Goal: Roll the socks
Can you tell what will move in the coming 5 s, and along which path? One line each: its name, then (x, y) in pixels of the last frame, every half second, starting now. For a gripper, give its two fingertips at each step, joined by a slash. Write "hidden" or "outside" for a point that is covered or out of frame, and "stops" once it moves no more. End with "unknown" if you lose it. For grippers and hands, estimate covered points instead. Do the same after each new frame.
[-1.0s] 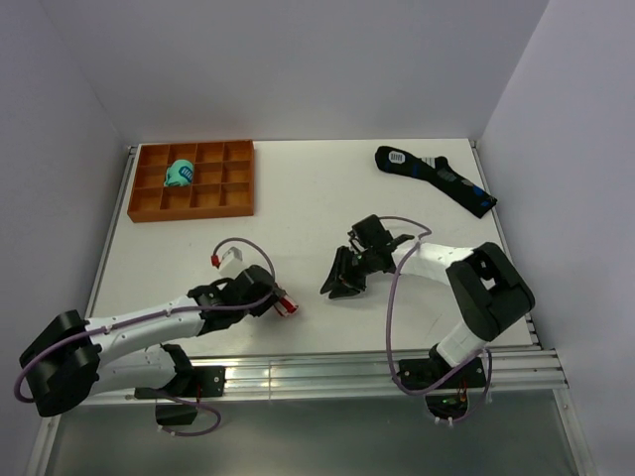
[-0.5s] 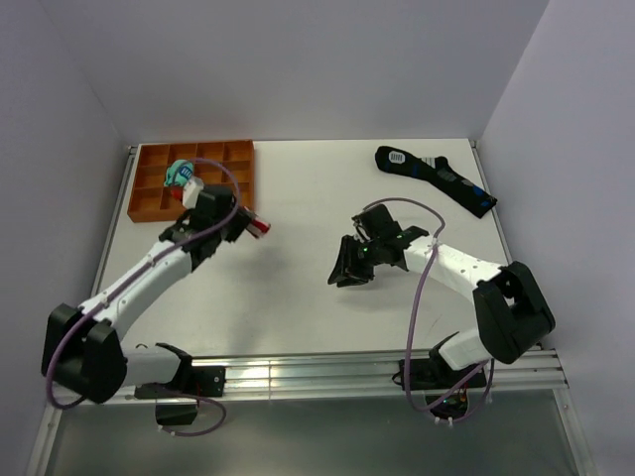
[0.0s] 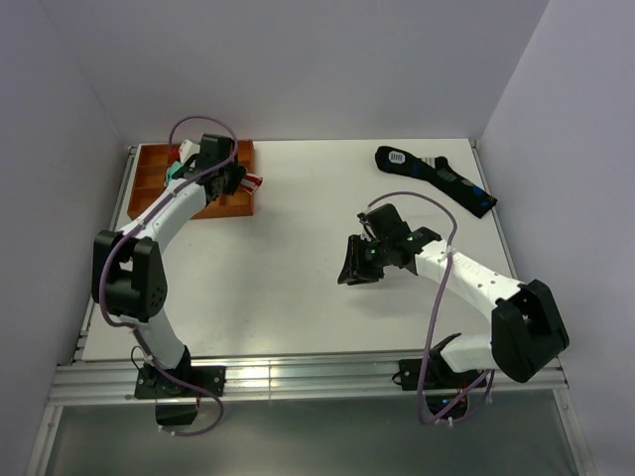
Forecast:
red and white striped sock roll: (249, 182) (243, 186) (241, 190) (241, 193) (240, 194) (238, 194) (238, 194) (238, 194) (235, 196) (228, 198) (222, 200)
robot's left gripper: (238, 181)/(242, 173) (231, 190)/(235, 182) (232, 191)/(236, 183) (230, 195)/(233, 187) (229, 200)/(233, 193) (230, 202)/(233, 195) (230, 204)/(232, 196) (230, 204)/(232, 196) (225, 207)/(228, 196) (215, 214)/(220, 199) (213, 211)/(219, 194)

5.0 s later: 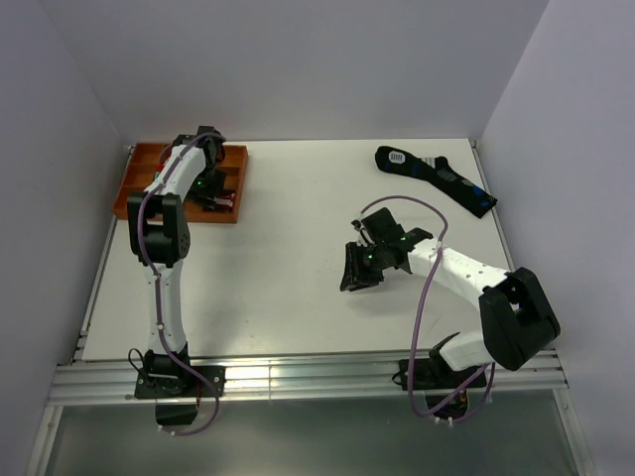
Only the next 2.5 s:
robot's left gripper: (213, 211)/(219, 194) (212, 211)/(219, 193) (210, 203)/(218, 183) (206, 190)/(220, 166) (203, 209)/(231, 197) (212, 213)/(240, 205)
robot's right gripper: (341, 288)/(349, 288) (341, 288)/(349, 288) (341, 288)/(349, 288) (339, 271)/(348, 272) (351, 236)/(380, 237) (360, 233)/(390, 235)

